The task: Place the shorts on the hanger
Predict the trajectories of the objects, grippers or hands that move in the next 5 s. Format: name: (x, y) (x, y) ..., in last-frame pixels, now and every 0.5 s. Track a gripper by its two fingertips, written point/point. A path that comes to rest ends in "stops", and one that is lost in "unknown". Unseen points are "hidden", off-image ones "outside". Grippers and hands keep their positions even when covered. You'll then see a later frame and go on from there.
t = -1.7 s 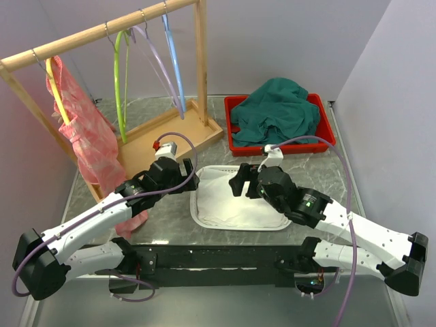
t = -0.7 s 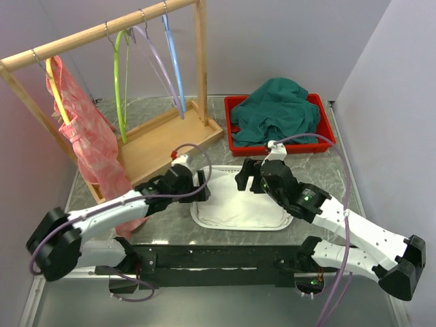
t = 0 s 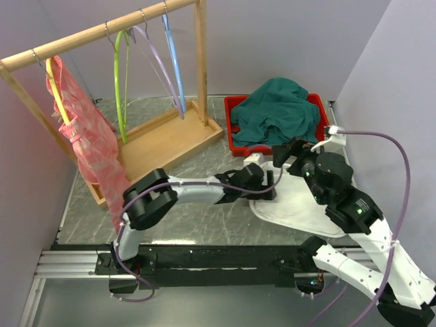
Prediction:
white mesh basket: (300, 199) (316, 203) (321, 205) stops
teal drawstring shorts: (275, 116) (275, 116) (275, 116) (275, 116) (275, 116) (275, 116) (273, 115) (266, 114) (242, 152) (226, 175) (220, 182)
robot's left gripper: (255, 194)/(275, 195) (271, 201)/(290, 203) (242, 187)/(262, 188) (210, 183)/(231, 183) (202, 181)/(224, 182) (198, 176)/(220, 177) (198, 176)/(220, 177) (193, 173)/(215, 174) (184, 172)/(205, 172) (182, 180)/(203, 181) (192, 177)/(216, 178)
robot's right gripper: (273, 146)/(295, 151) (275, 150)/(297, 155) (267, 144)/(289, 150) (303, 115)/(317, 128) (304, 114)/(304, 114) (304, 107)/(317, 118) (300, 118)/(300, 118) (284, 82)/(284, 82) (255, 96)/(255, 96) (206, 139)/(209, 139) (237, 154)/(250, 154)

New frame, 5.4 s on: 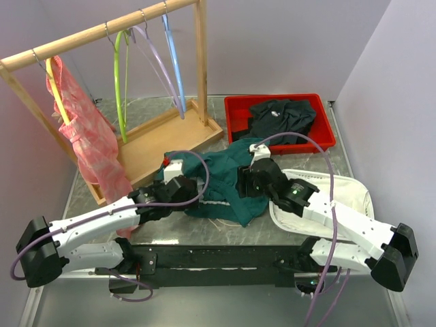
teal drawstring shorts: (219, 181) (215, 181) (215, 180) (215, 179) (215, 178) (213, 173) (213, 150) (209, 144) (200, 162) (208, 186) (204, 186)
robot's left gripper: (172, 200)/(196, 199) (177, 203)/(199, 201) (179, 199)/(181, 199) (176, 190)/(177, 190) (175, 185)/(176, 185) (172, 180)/(173, 180) (167, 142)/(168, 142) (158, 135)/(158, 135) (159, 142)/(160, 142) (186, 198)/(192, 198) (162, 149)/(180, 150)
robot's right gripper: (237, 186)/(251, 183) (232, 202)/(248, 195) (233, 214)/(247, 205) (239, 207)/(244, 205) (230, 214)/(244, 206) (248, 188)/(248, 188) (279, 97)/(279, 97) (249, 81)/(249, 81) (257, 107)/(257, 107) (261, 164)/(261, 164) (255, 160)/(255, 160)

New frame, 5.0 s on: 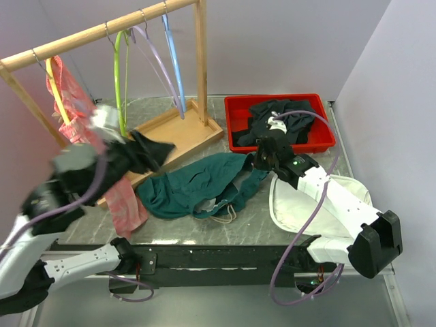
lime green hanger: (121, 80) (121, 80) (121, 80) (121, 81) (120, 81) (114, 86) (106, 104) (112, 124) (141, 130) (186, 179) (189, 190)
robot's left gripper: (157, 144)/(175, 144) (113, 103)/(140, 94) (102, 94)/(124, 87) (119, 91)/(125, 90) (121, 88)/(124, 87) (110, 90)/(113, 89) (104, 119)/(107, 119) (95, 152)/(98, 152) (116, 161)/(118, 163) (172, 184)/(173, 186) (174, 197)/(175, 199)

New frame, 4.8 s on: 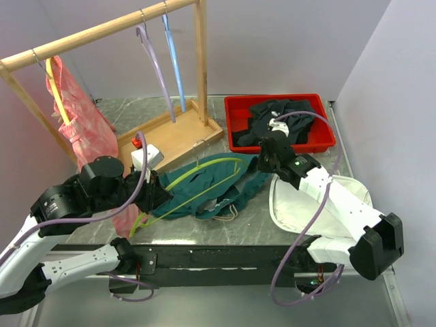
teal drawstring shorts: (204, 186) (205, 185) (209, 184) (212, 187) stops
lime green hanger: (186, 188) (194, 193) (212, 186) (221, 189) (224, 189) (225, 190) (225, 190) (226, 190) (228, 193) stops
robot's left gripper: (172, 194)/(173, 196) (180, 199)/(181, 200) (196, 195)/(198, 196) (208, 196)/(209, 197) (212, 195)/(213, 197) (213, 195)/(215, 196) (215, 192)/(217, 193) (198, 177)/(219, 184) (180, 200)/(196, 199) (193, 213)/(211, 214) (197, 206)/(212, 207)
robot's right gripper: (260, 163)/(260, 163) (249, 159)/(249, 159) (236, 155)/(236, 155) (232, 166)/(241, 163) (230, 164)/(241, 160) (222, 165)/(231, 161) (230, 165)/(230, 165) (231, 165)/(231, 165) (236, 169)/(236, 169) stops

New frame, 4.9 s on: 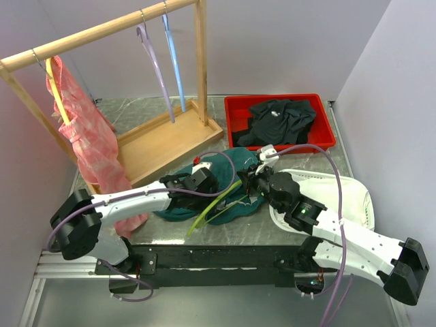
lime green hanger: (229, 194) (228, 192) (222, 175) (222, 169) (222, 166) (223, 164) (224, 163) (225, 161) (223, 160) stops
robot's left gripper: (196, 206)/(214, 208) (200, 202)/(201, 202) (183, 194)/(184, 194) (179, 190)/(180, 190) (175, 187)/(176, 187) (174, 184)/(175, 184) (177, 180)/(178, 180) (184, 174)/(186, 173) (182, 167)/(197, 164) (190, 166)/(196, 168) (170, 165)/(184, 167)
robot's right gripper: (239, 171)/(239, 171) (240, 170)/(241, 170) (240, 147)/(240, 147) (250, 136)/(250, 136) (251, 132)/(251, 132) (256, 133)/(256, 133) (260, 137)/(260, 137) (251, 132)/(251, 132) (245, 129)/(246, 129) stops

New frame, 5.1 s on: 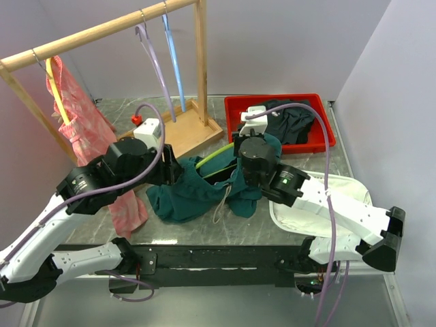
teal drawstring shorts: (214, 182) (214, 184) (215, 185) (216, 186) (215, 188) (213, 189) (211, 190) (209, 189) (202, 189) (199, 185) (193, 183)
lime green hanger: (221, 161) (223, 163) (223, 164) (224, 166) (213, 168) (205, 171) (202, 171) (200, 167) (193, 163) (183, 153) (172, 150)
robot's left gripper: (169, 167)/(183, 169) (171, 170)/(186, 180) (186, 178)/(200, 189) (195, 187)/(197, 188) (189, 191)/(192, 193) (182, 194)/(184, 196) (179, 195)/(182, 196) (178, 194)/(180, 196) (166, 192)/(169, 193) (153, 189)/(155, 191) (139, 188)/(141, 190)
robot's right gripper: (241, 129)/(241, 129) (236, 131)/(237, 131) (232, 128)/(232, 128) (231, 134)/(231, 133) (229, 136)/(246, 130) (229, 142)/(244, 138) (229, 145)/(237, 143) (241, 136)/(241, 136) (264, 119)/(279, 124) (255, 133)/(267, 139) (223, 155)/(232, 158)

